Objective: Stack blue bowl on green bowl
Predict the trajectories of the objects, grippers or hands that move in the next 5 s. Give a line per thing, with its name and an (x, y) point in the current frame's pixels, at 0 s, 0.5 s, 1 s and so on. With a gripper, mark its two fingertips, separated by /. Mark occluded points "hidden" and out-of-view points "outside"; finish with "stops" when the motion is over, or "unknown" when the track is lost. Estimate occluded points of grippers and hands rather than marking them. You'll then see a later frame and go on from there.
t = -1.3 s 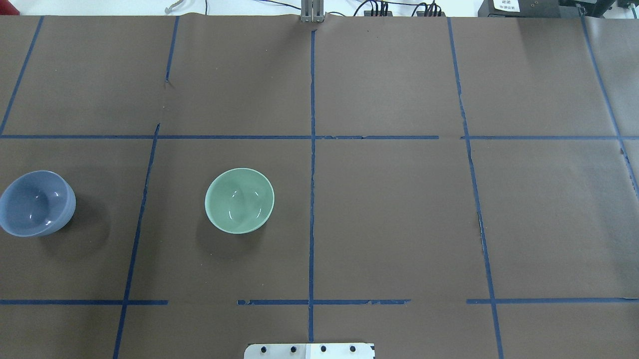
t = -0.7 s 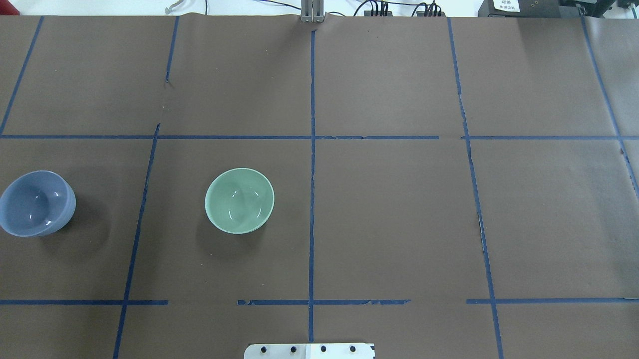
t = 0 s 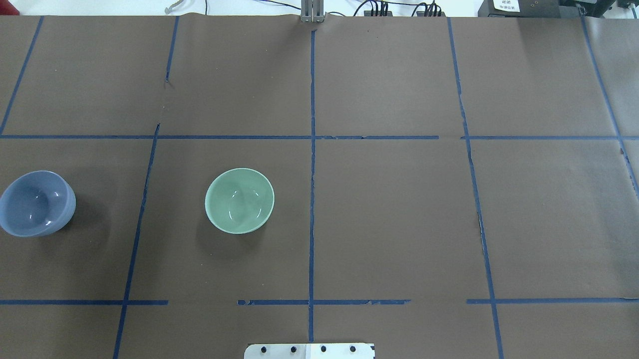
blue bowl: (37, 203) (37, 203) (37, 203) (38, 200) (57, 189) (120, 172) (191, 176) (230, 189) (240, 199) stops
black robot gripper: outside (15, 191)/(0, 199) (12, 196)/(1, 201) (9, 198)/(1, 200) (25, 189)/(18, 191) (86, 179)/(79, 181) (158, 187)/(152, 189) (200, 201)/(194, 203) (211, 211)/(205, 213) stops

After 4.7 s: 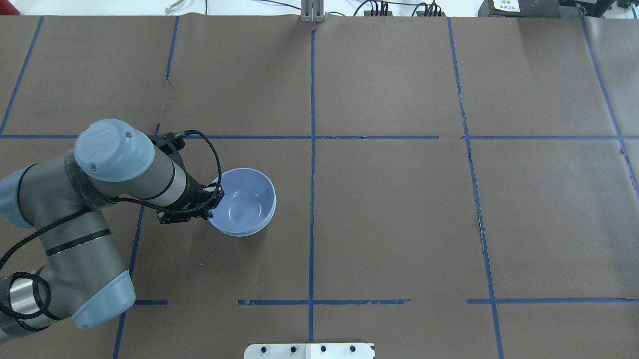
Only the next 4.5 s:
black robot gripper: (213, 213)/(207, 215) (218, 209)/(202, 217) (215, 194)/(182, 211) (177, 164)/(135, 178) outside outside outside outside outside outside

